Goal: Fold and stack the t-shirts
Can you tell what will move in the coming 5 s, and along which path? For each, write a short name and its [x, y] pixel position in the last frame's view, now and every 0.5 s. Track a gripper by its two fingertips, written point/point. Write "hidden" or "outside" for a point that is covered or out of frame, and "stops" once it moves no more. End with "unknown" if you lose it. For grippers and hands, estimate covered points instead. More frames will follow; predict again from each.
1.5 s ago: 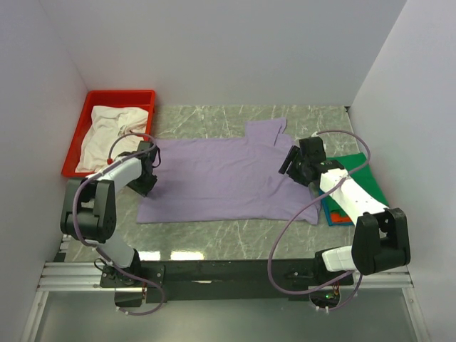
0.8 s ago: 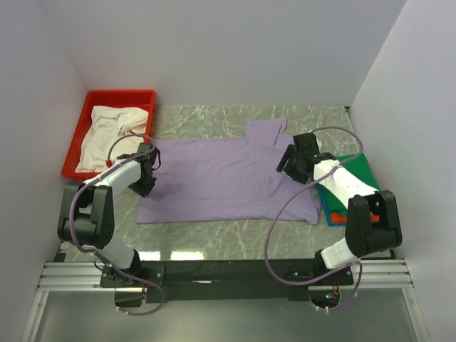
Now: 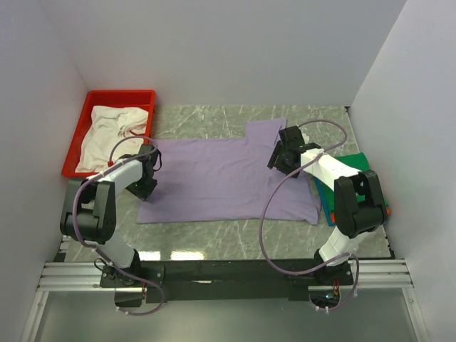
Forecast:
robot's left gripper: [143, 200]/[148, 194] [144, 199]/[147, 196] [144, 197]/[145, 197] [144, 197]/[144, 197] [144, 197]/[144, 197] [144, 198]/[144, 198] [144, 197]/[144, 197] [143, 197]/[143, 197] [141, 192]/[141, 192] [139, 190]/[139, 190] [137, 189]/[144, 179]
robot's right gripper: [272, 168]/[286, 174] [271, 167]/[285, 174] [270, 169]/[285, 175] [267, 170]/[278, 174] [269, 174]/[274, 175] [271, 178]/[271, 178] [275, 173]/[275, 173] [277, 167]/[277, 167] [280, 165]/[280, 165] [277, 159]/[277, 159] [271, 161]/[286, 164]

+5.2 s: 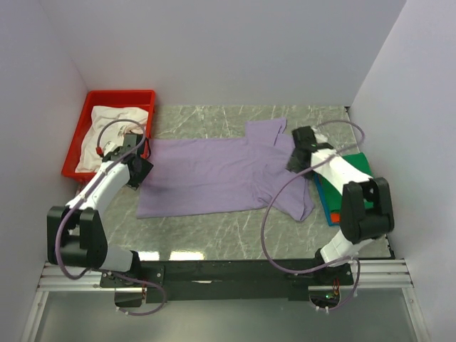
robot's left gripper: [138, 184]/[147, 173] [153, 199]/[163, 189] [154, 203]/[163, 192] stops
robot's right gripper: [292, 171]/[304, 176] [296, 177]/[305, 184] [299, 185]/[309, 193] [299, 167]/[306, 174] [279, 161]/[288, 169] [282, 165]/[289, 172] [285, 167]/[285, 167] [273, 151]/[273, 151] [273, 153]/[273, 153] [263, 156]/[277, 158] [306, 191]/[318, 201]

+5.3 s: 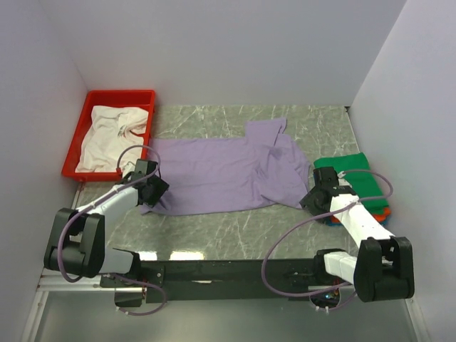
purple t-shirt: [229, 173] [229, 173] [229, 173] [230, 173] [230, 174] [230, 174] [230, 176] [231, 183] stops
robot's left gripper: [158, 200]/[167, 189] [152, 200]/[160, 188] [152, 208]/[160, 196] [151, 208]/[158, 196] [148, 205]/[156, 193] [159, 198]/[167, 188] [157, 206]/[165, 195] [149, 222]/[158, 209] [150, 164]/[159, 154] [153, 153]/[159, 149] [153, 152]/[158, 147]
robot's right gripper: [305, 207]/[315, 218] [306, 204]/[312, 211] [315, 200]/[315, 200] [321, 199]/[323, 201] [302, 183]/[311, 189] [275, 186]/[286, 193] [283, 189]/[293, 200] [289, 202]/[301, 215] [295, 165]/[308, 177] [280, 132]/[292, 139] [276, 132]/[288, 139]

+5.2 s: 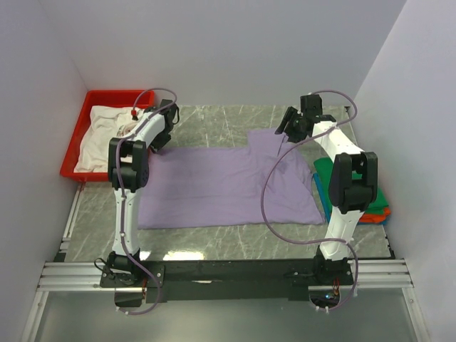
robot's left gripper: [153, 153]/[159, 148] [155, 151]/[155, 150] [155, 152]/[155, 152] [155, 152]/[155, 152] [155, 152]/[155, 152] [156, 151]/[156, 151] [154, 148]/[154, 148] [153, 149]/[153, 149] [152, 153]/[152, 153] [152, 156]/[152, 156] [151, 160]/[151, 160]
robot's right gripper: [277, 133]/[288, 139] [278, 132]/[289, 139] [286, 126]/[294, 132] [287, 127]/[293, 132] [285, 128]/[289, 133] [285, 128]/[285, 128] [292, 114]/[292, 114] [297, 119]/[297, 119] [305, 139]/[305, 139] [310, 155]/[310, 155] [313, 157]/[313, 157]

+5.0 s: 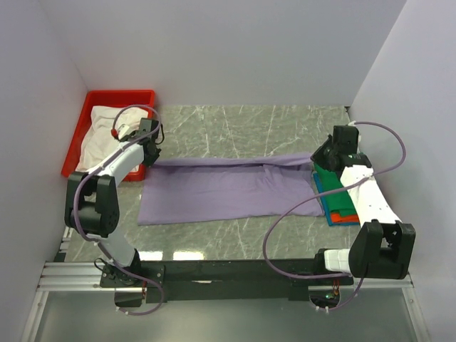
robot's left gripper: [151, 161]/[151, 161] [150, 172]/[150, 172] [150, 184]/[153, 180] [154, 177]/[158, 171] [156, 188]/[163, 180] [160, 181]/[167, 174] [170, 174]/[178, 167] stops
robot's right gripper: [313, 158]/[313, 158] [315, 174]/[315, 174] [309, 187]/[314, 192] [289, 174]/[298, 179] [260, 177]/[269, 180] [271, 161]/[280, 165] [273, 164]/[282, 167] [269, 166]/[276, 168] [271, 169]/[271, 169] [263, 184]/[263, 184] [262, 195]/[262, 195]

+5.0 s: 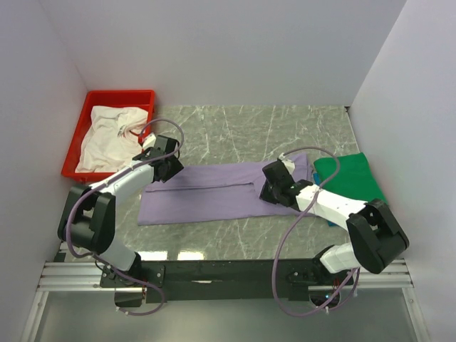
purple t-shirt: [230, 191] [230, 191] [230, 191] [228, 193] [226, 198] [242, 200] [242, 200] [243, 200] [247, 196] stops
robot's left gripper: [171, 175]/[179, 169] [171, 174]/[179, 168] [181, 191]/[190, 187] [184, 207]/[192, 203] [211, 227]/[220, 222] [242, 228]/[252, 224] [218, 219]/[228, 216] [202, 238]/[212, 236] [214, 237]/[224, 236] [218, 232]/[228, 230] [198, 241]/[209, 239]
robot's right gripper: [262, 195]/[262, 195] [260, 191]/[267, 193] [275, 189]/[283, 194] [273, 183]/[281, 186] [264, 159]/[272, 161] [256, 145]/[266, 146] [262, 138]/[272, 140] [260, 149]/[266, 150] [261, 136]/[266, 138] [260, 130]/[267, 133] [265, 155]/[274, 159]

